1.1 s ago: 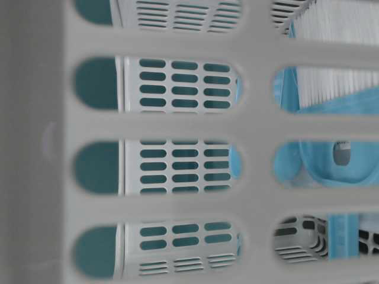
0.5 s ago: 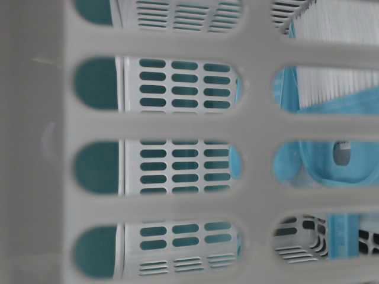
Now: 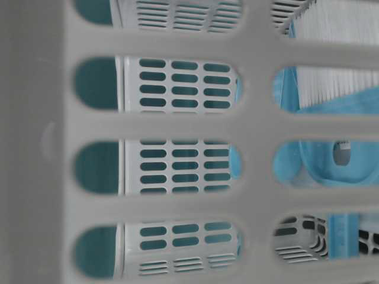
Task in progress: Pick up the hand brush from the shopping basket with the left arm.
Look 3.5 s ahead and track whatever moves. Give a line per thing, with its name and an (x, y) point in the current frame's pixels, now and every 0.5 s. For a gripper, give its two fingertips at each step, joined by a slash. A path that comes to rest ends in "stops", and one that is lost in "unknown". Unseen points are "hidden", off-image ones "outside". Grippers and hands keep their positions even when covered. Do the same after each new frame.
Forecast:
black robot gripper: outside (283, 251)/(261, 234) (352, 252)/(309, 232) (378, 254)/(350, 237) (378, 250)/(364, 241) outside outside outside

